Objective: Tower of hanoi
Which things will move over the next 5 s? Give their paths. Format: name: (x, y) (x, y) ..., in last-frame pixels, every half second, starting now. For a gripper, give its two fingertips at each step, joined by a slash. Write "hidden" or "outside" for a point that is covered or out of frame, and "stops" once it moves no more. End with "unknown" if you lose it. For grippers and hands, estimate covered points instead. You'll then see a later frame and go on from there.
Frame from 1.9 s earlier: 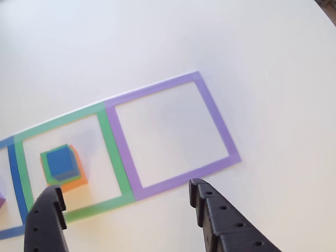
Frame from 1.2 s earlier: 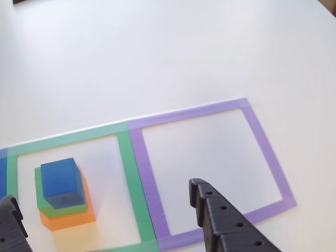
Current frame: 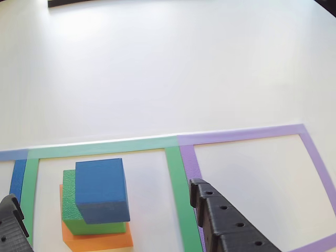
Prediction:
blue cube: (102, 191) (119, 197) (137, 204) (151, 206) (161, 207) (165, 207) stops
green cube: (94, 201) (107, 206) (122, 211) (133, 213) (140, 215) (147, 238) (162, 218) (196, 143) (245, 140) (299, 230) (323, 251)
black robot gripper: (13, 195)/(191, 181) (32, 190)/(191, 181) (59, 185)/(191, 181) (97, 181)/(191, 181) (127, 180)/(192, 181) (135, 181)/(193, 181) stops

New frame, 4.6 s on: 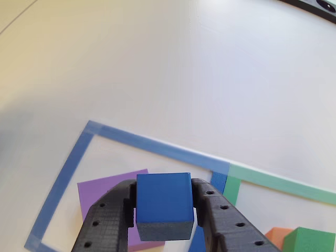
blue cube: (165, 207) (165, 207) (165, 207) (165, 207) (165, 207) hidden hidden (56, 183) hidden hidden hidden
green cube: (310, 251) (326, 251) hidden hidden hidden hidden hidden (154, 185) (128, 168) (96, 147) (77, 142)
black robot gripper: (135, 181)/(193, 181) (135, 181)/(193, 181) (135, 181)/(193, 181) (135, 181)/(193, 181) (124, 181)/(192, 181) (95, 181)/(192, 181) (101, 182)/(191, 181) (156, 183)/(191, 181) (127, 184)/(191, 181) (77, 185)/(191, 181) (40, 188)/(191, 181)

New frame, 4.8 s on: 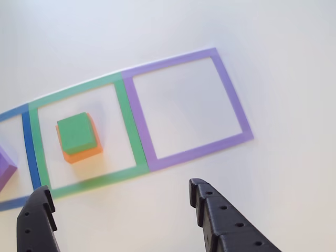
green cube: (77, 134) (78, 155) (79, 177) (82, 194) (95, 194) (109, 196) (125, 200) (131, 201) (138, 203) (150, 203) (155, 203)
black robot gripper: (46, 186)/(191, 181) (31, 191)/(191, 181) (16, 195)/(191, 181) (5, 198)/(191, 181) (12, 195)/(191, 181) (18, 194)/(191, 181) (24, 192)/(191, 181) (59, 184)/(191, 181) (97, 181)/(191, 181) (109, 181)/(192, 181) (114, 181)/(192, 181)

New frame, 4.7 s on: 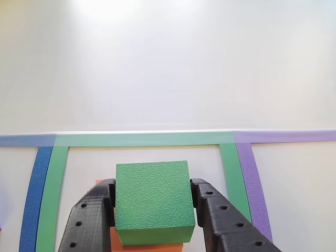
green cube: (155, 203) (155, 203) (155, 203) (155, 203) (155, 203) (155, 203) (155, 203) (155, 203) (154, 203) (143, 206) (147, 251)
black robot gripper: (114, 181)/(192, 181) (114, 181)/(192, 181) (114, 181)/(192, 181) (114, 181)/(192, 181) (114, 181)/(192, 181) (114, 181)/(192, 181) (114, 181)/(192, 181) (114, 181)/(192, 181) (112, 181)/(191, 181) (67, 183)/(191, 181) (115, 181)/(191, 181)

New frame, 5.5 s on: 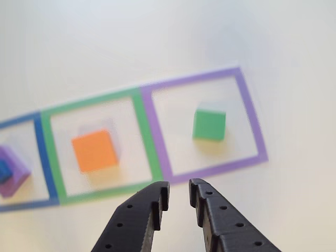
blue cube: (1, 172) (47, 85) (66, 80) (65, 134) (73, 165) (86, 165) (109, 181) (137, 186) (156, 197) (156, 197) (159, 192)
green cube: (209, 125) (273, 88) (311, 118) (335, 176) hidden hidden hidden hidden hidden hidden hidden
black robot gripper: (167, 183)/(191, 181) (149, 181)/(191, 181) (107, 182)/(191, 181) (33, 190)/(191, 181) (11, 196)/(191, 181) (7, 196)/(191, 181) (10, 196)/(191, 181) (24, 192)/(191, 181) (45, 187)/(191, 181) (70, 183)/(191, 181) (105, 181)/(193, 181)

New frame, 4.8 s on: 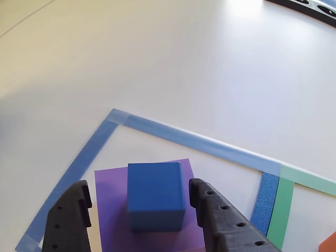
blue cube: (156, 197) (165, 186) stops
green cube: hidden hidden hidden hidden (282, 187) (175, 87) (127, 106) (119, 149) (128, 173) (137, 197) (142, 211)
black robot gripper: (85, 181)/(191, 181) (134, 181)/(195, 181) stops

